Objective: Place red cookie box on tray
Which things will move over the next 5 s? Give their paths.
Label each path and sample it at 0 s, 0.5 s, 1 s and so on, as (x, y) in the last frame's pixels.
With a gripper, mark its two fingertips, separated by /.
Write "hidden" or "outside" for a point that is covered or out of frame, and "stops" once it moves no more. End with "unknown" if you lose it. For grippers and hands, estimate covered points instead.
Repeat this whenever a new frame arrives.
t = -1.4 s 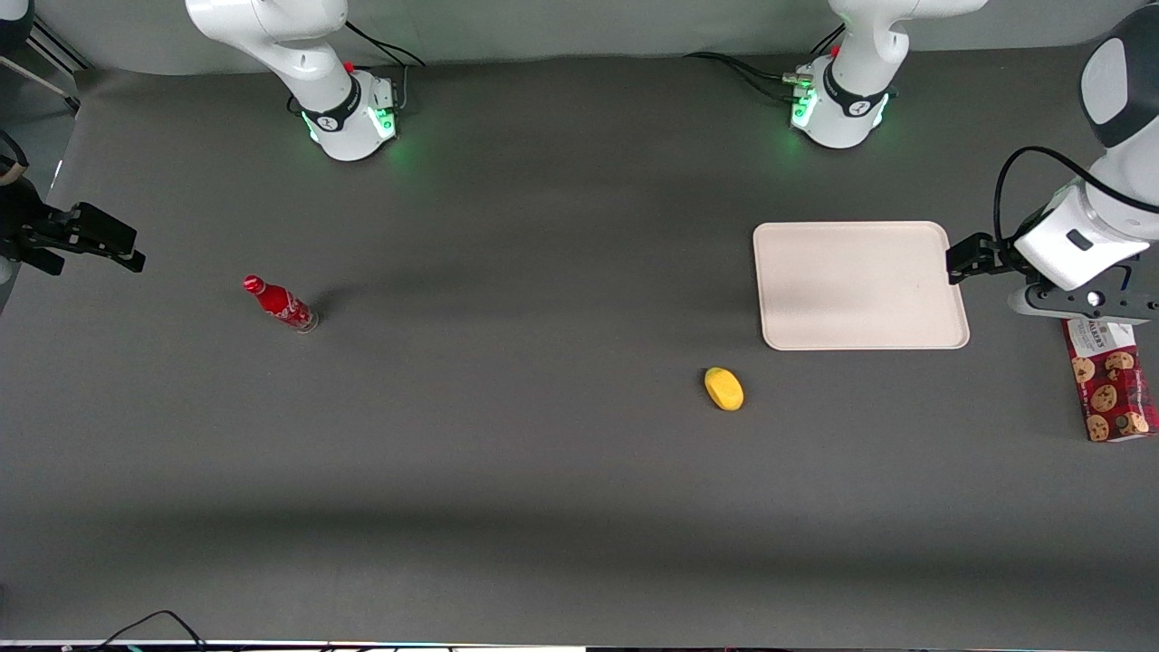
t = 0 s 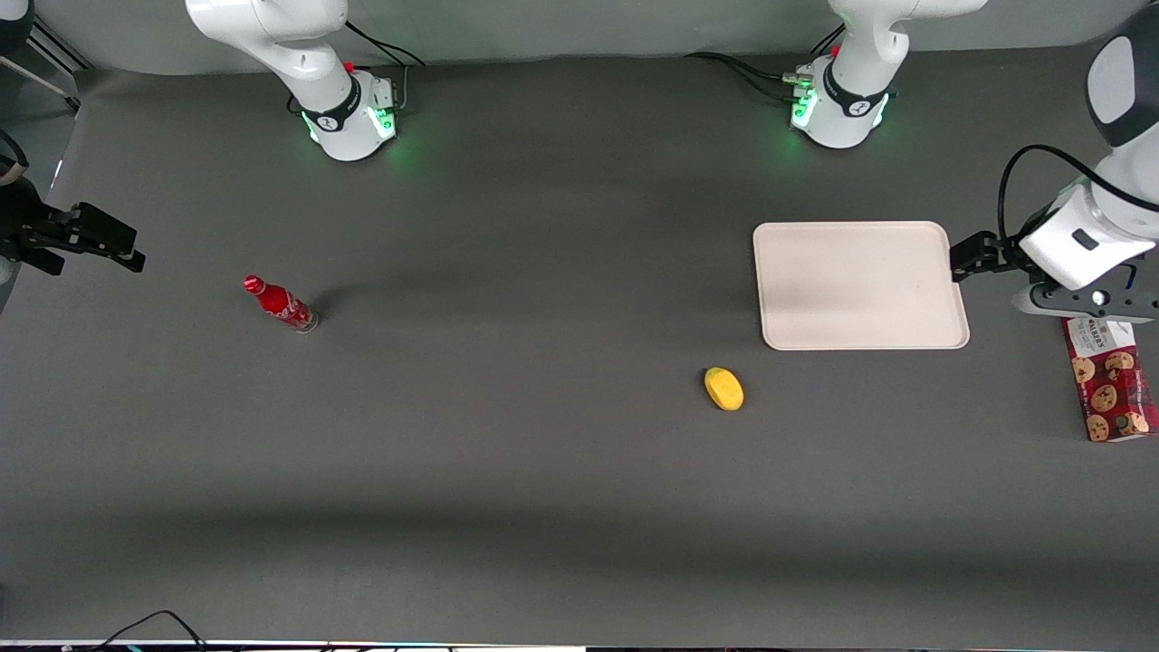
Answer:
red cookie box: (1110, 369) (1110, 369) (1110, 369) (1110, 369) (1110, 369) (1110, 369) (1113, 367) (1129, 352) (1144, 337) hidden hidden
gripper: (958, 277)/(1030, 282) (1028, 276)/(1100, 275) outside outside (1157, 367)/outside (1093, 368)/(1145, 370) (1072, 364)/(1121, 364) (1082, 364)/(1115, 364) (1105, 357)/(1114, 357) outside outside

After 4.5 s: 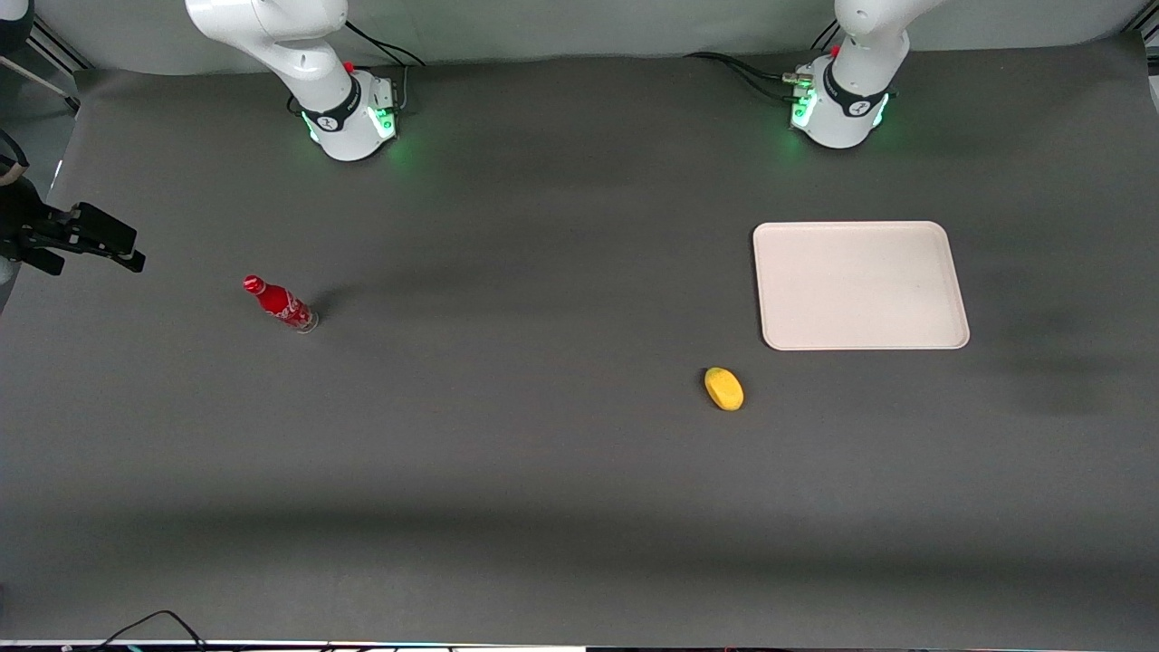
red cookie box: hidden hidden (1130, 285) (1041, 290) (980, 289) (952, 280) (947, 275) stops
gripper: outside outside (1120, 276)/(1129, 275) (1017, 289)/(1025, 289) (958, 280)/(965, 280) (941, 275)/(948, 275) (935, 270)/(941, 270) (921, 269)/(956, 268) (928, 270)/(973, 269) (1019, 264)/(1075, 266) (1026, 282)/(1096, 287)

